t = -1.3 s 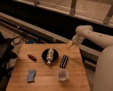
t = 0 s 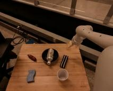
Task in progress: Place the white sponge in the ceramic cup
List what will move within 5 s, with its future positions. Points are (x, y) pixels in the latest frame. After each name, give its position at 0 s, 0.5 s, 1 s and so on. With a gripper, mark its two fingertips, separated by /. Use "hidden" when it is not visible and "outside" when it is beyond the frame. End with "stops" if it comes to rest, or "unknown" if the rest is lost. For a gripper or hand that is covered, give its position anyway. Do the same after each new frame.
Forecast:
robot's right gripper: (68, 48)/(76, 47) (68, 48)/(76, 47) (68, 48)/(76, 47) (67, 48)/(76, 47) (67, 48)/(75, 47) (66, 48)/(75, 47) (65, 48)/(74, 47) (58, 52)/(66, 49) (49, 53)/(57, 51) (47, 55)/(55, 51) (43, 57)/(52, 53)

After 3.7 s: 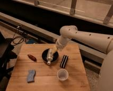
robot's right gripper: (53, 53)/(61, 50) (49, 54)/(57, 51) (45, 56)/(53, 52) (41, 58)/(49, 53) (38, 60)/(47, 54) (36, 61)/(44, 56) (32, 64)/(41, 58) (28, 66)/(37, 59) (26, 69)/(35, 62) (25, 71)/(34, 63) (25, 73)/(34, 65)

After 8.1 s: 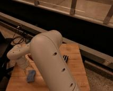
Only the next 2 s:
blue-gray wavy sponge: (31, 76) (31, 76) (30, 76) (29, 76) (29, 76)
robot's right gripper: (26, 77)/(33, 69) (28, 77)/(35, 70) (28, 78)/(36, 71) (30, 76)/(35, 72) (29, 74)/(34, 70)

